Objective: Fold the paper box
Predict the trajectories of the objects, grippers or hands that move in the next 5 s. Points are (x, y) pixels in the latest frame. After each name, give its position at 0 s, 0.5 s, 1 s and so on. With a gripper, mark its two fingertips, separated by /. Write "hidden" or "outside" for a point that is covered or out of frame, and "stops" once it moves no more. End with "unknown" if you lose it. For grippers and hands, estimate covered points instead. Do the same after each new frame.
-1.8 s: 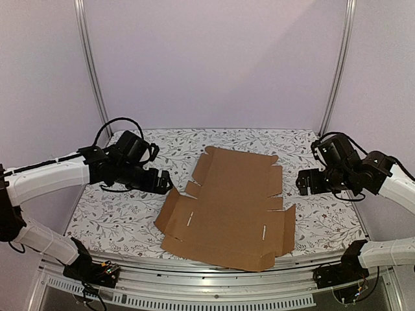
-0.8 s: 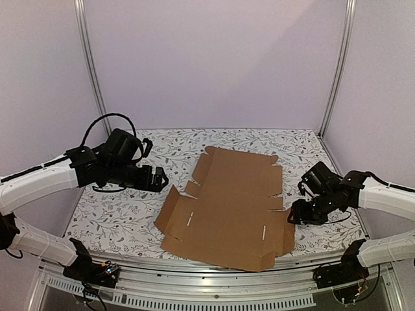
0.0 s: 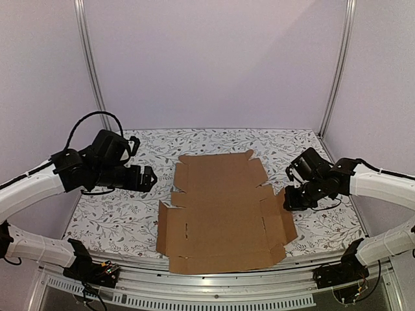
brown cardboard box: (223, 214) (217, 203) (215, 199) (214, 201) stops
robot's left gripper: (130, 177)/(156, 180) (120, 170)/(146, 173) (112, 171)/(138, 173) (112, 173)/(138, 175) (116, 173)/(142, 176) (125, 171)/(150, 175) (129, 170)/(154, 174) (135, 170)/(160, 174) (141, 174)/(166, 178) (161, 183)/(185, 186) (175, 192)/(198, 195)
robot's right gripper: (285, 206)/(285, 206) (269, 166)/(270, 166) (252, 156)/(252, 156) (246, 159)/(246, 156) (258, 141)/(267, 131) (279, 163)/(300, 156) (283, 194)/(304, 197) (278, 220)/(293, 230) (273, 219)/(286, 229) (270, 216)/(281, 226) (270, 216)/(281, 226)

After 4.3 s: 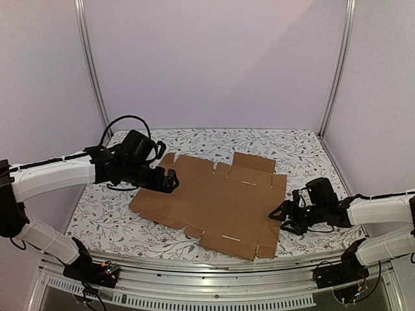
robot's left gripper: (154, 180)/(178, 184) (172, 189)/(196, 191) (177, 197)/(200, 199) (178, 201)/(201, 203) stops
robot's right gripper: (270, 216)/(281, 226) (270, 216)/(281, 226) (270, 216)/(281, 226) (270, 213)/(279, 224) (268, 208)/(276, 219) (265, 217)/(273, 226) (263, 217)/(270, 227) (259, 211)/(265, 220) (256, 218)/(261, 224) (263, 218)/(267, 223) (262, 220)/(266, 225)

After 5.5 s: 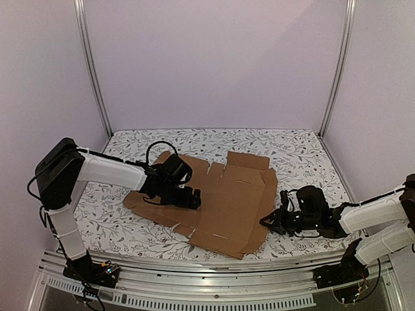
brown cardboard box: (205, 201) (202, 197) (202, 181) (199, 193) (214, 198) (224, 204) (224, 202) (225, 206) (224, 208) (221, 210) (217, 209)
robot's left gripper: (177, 201)/(200, 204) (173, 200)/(197, 203) (157, 170)/(183, 176) (141, 162)/(168, 168) (135, 168)/(162, 175) (131, 173)/(157, 178) (129, 171)/(156, 176) (140, 168)/(164, 172) (164, 153)/(165, 153) (175, 153)/(175, 153) (182, 157)/(183, 157)
robot's right gripper: (260, 222)/(262, 223) (259, 214)/(259, 214) (258, 184)/(258, 184) (264, 167)/(264, 167) (264, 158)/(264, 158) (259, 151)/(259, 151) (248, 148)/(248, 148) (249, 149)/(249, 149) (244, 152)/(244, 152) (244, 151)/(244, 151) (242, 154)/(242, 153)

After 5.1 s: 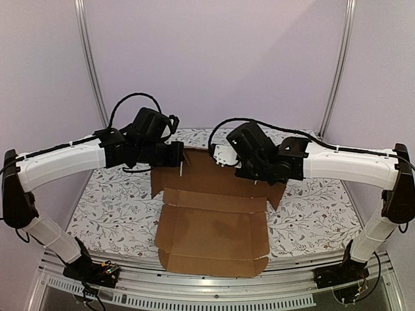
brown cardboard box: (216, 209) (207, 211) (209, 212) (209, 219) (209, 222) (209, 225) (210, 227) (212, 228) stops
robot's left gripper: (183, 156)/(184, 156) (189, 150)/(190, 150) (178, 156)/(178, 156) (167, 168)/(167, 168) (165, 181)/(165, 182) (158, 195)/(158, 195) (159, 204)/(160, 204) (170, 207)/(170, 207) (180, 212)/(180, 212) (185, 217)/(186, 217) (183, 197)/(183, 197)
robot's right gripper: (241, 154)/(241, 154) (240, 158)/(240, 158) (242, 158)/(242, 158) (248, 162)/(248, 162) (245, 167)/(245, 167) (245, 169)/(245, 169) (245, 170)/(245, 170) (245, 170)/(245, 170) (245, 170)/(245, 170) (246, 173)/(246, 173) (248, 170)/(248, 170)

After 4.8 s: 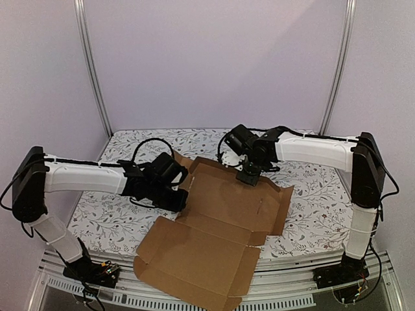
brown cardboard box: (213, 231) (215, 224) (215, 217) (214, 211) (214, 212) (215, 213) (216, 214) (217, 214) stops
robot's left gripper: (184, 206)/(184, 206) (169, 181)/(170, 181) (147, 177)/(147, 177) (141, 179)/(141, 179) (141, 186)/(141, 186) (145, 188)/(145, 188) (142, 182)/(142, 182) (159, 178)/(159, 178) (165, 179)/(165, 179) (167, 176)/(167, 176) (167, 172)/(167, 172)
robot's right gripper: (248, 173)/(248, 173) (244, 163)/(244, 163) (237, 160)/(237, 160) (234, 153)/(234, 153) (232, 160)/(232, 160) (234, 162)/(234, 162) (233, 164)/(233, 164) (233, 165)/(233, 165) (234, 165)/(234, 165) (234, 165)/(234, 165) (234, 160)/(234, 159)

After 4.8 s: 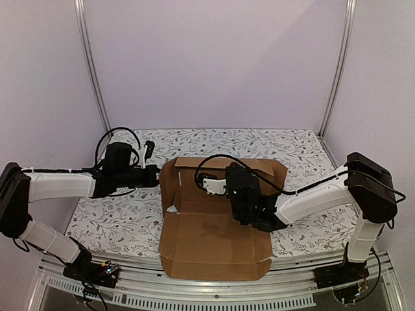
robot's left gripper: (167, 175)/(167, 175) (170, 167)/(170, 166) (177, 166)/(177, 166) (180, 167)/(180, 167) (175, 176)/(175, 176) (172, 180)/(172, 180) (169, 188)/(170, 188) (170, 190)/(174, 191) (171, 188)/(179, 191) (177, 186)/(184, 189) (180, 185)/(188, 188)
robot's right gripper: (234, 163)/(234, 163) (236, 158)/(236, 158) (239, 156)/(239, 156) (240, 156)/(240, 156) (238, 164)/(238, 164) (233, 165)/(233, 165) (229, 170)/(229, 170) (231, 171)/(231, 171) (231, 172)/(231, 171) (234, 172)/(234, 172) (236, 171)/(236, 171)

